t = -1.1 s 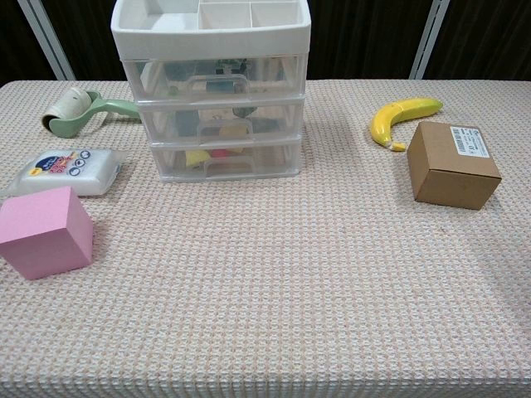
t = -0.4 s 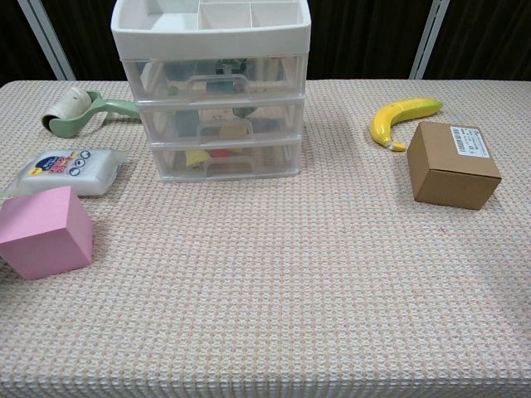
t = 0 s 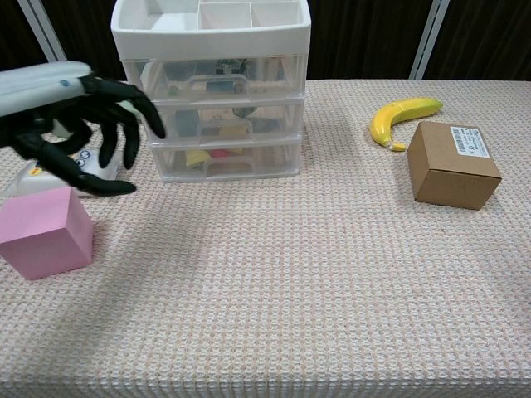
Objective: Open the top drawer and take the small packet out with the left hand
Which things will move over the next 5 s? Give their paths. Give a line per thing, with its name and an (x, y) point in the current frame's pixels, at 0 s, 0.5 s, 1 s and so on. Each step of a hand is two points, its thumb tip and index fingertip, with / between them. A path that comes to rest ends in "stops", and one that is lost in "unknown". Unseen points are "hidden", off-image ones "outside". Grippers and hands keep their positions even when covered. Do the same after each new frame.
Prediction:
clear plastic top drawer: (217, 76) (217, 76) (217, 76) (220, 75) (220, 77) (217, 87) (215, 90) (216, 90) (213, 95) (212, 106) (212, 112)
green camouflage toy tank: (231, 68) (231, 68) (231, 68) (235, 67) (236, 68) (233, 78) (233, 81) (233, 80) (232, 85) (231, 99) (233, 108)
yellow rubber duck: hidden hidden hidden hidden (280, 51) (280, 59) (280, 62) (280, 61) (278, 66) (280, 78) (274, 85)
small red cup: hidden hidden hidden hidden (246, 51) (244, 60) (244, 63) (244, 63) (242, 67) (243, 79) (243, 85)
teal binder clip: hidden hidden hidden hidden (201, 53) (199, 60) (198, 62) (198, 62) (196, 67) (193, 77) (193, 80)
left robot hand: (134, 188)/(163, 135) (259, 156)/(254, 96) (256, 142)/(237, 90) (257, 122)/(248, 91) (246, 118)/(251, 95) (238, 140)/(247, 112) (218, 177)/(228, 124) (177, 145)/(193, 72) (163, 138)/(183, 85) (154, 164)/(180, 119) (120, 158)/(164, 80)

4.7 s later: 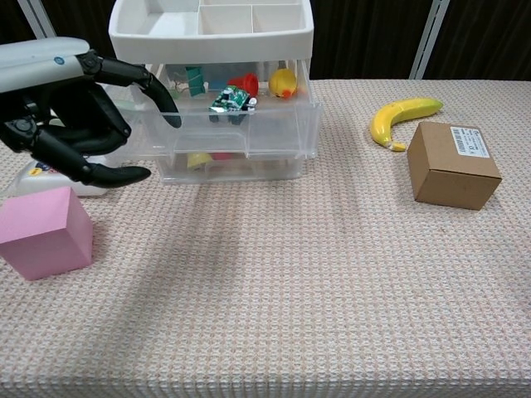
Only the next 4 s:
green camouflage toy tank: (231, 104) (233, 109) (233, 109) (233, 109) (229, 103) (253, 51) (338, 210) (395, 273) (431, 290)
yellow rubber duck: (282, 83) (270, 85) (275, 85) (273, 85) (272, 84) (272, 86) (272, 86) hidden (272, 86)
left robot hand: (149, 172)/(178, 125) (105, 151)/(158, 58) (189, 106)/(231, 63) (218, 122)/(261, 85) (220, 121)/(243, 110) (241, 77)/(262, 76) (319, 228)/(358, 215) (333, 211)/(419, 141) outside

